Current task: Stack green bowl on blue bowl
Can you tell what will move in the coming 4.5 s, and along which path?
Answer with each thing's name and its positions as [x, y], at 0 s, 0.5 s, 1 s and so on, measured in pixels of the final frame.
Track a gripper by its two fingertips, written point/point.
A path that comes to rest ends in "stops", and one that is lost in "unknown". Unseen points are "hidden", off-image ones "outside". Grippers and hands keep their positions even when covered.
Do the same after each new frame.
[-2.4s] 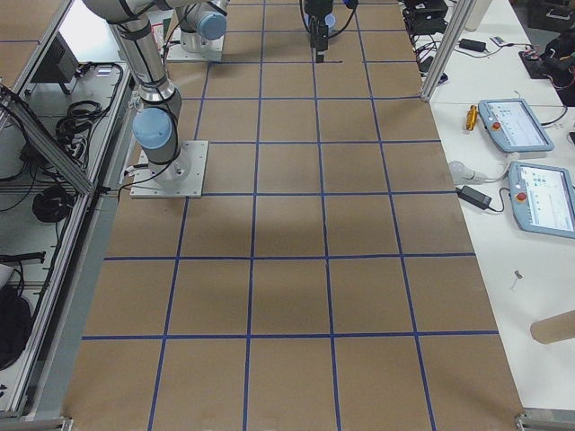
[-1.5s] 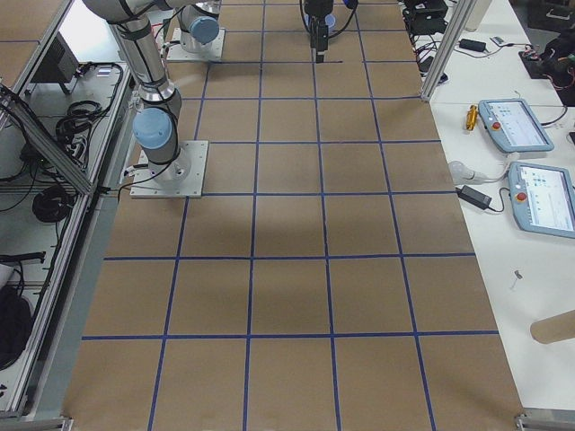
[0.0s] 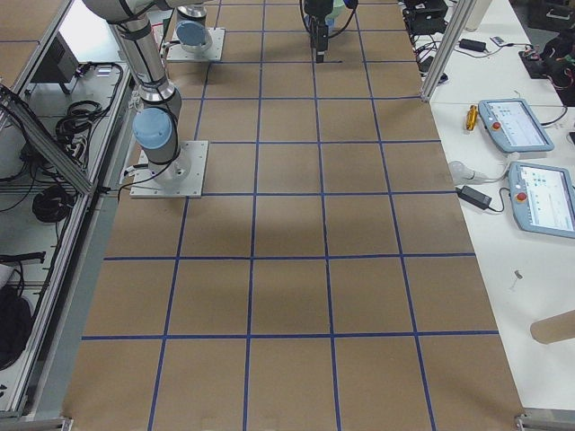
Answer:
right gripper: [339, 4]/[341, 4] [333, 10]/[339, 7] [330, 13]/[337, 10] outside outside outside outside outside outside outside

